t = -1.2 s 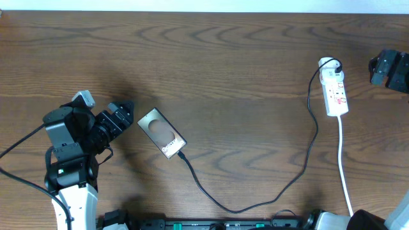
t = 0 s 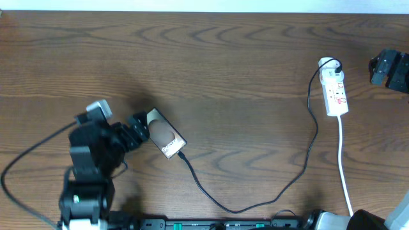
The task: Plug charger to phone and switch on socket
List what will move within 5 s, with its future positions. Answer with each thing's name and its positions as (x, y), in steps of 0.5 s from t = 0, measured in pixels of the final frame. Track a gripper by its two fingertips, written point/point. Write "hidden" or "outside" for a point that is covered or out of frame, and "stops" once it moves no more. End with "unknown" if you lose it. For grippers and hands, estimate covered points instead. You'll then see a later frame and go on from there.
robot's left gripper: (121, 123)/(144, 113) (104, 130)/(130, 122) (99, 124)/(124, 120) (109, 129)/(139, 128) stops
robot's right gripper: (373, 64)/outside (373, 64)/outside (373, 64)/outside (373, 64)/outside (373, 64)/outside (373, 64)/outside (373, 64)/outside (363, 42)/(407, 48) (309, 64)/(350, 59) (307, 113)/(342, 116) (302, 129)/(337, 133)

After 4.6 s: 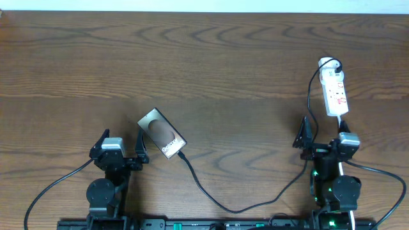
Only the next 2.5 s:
robot's right gripper: (305, 117)/(340, 121) (305, 129)/(341, 132) (307, 129)/(344, 132) stops

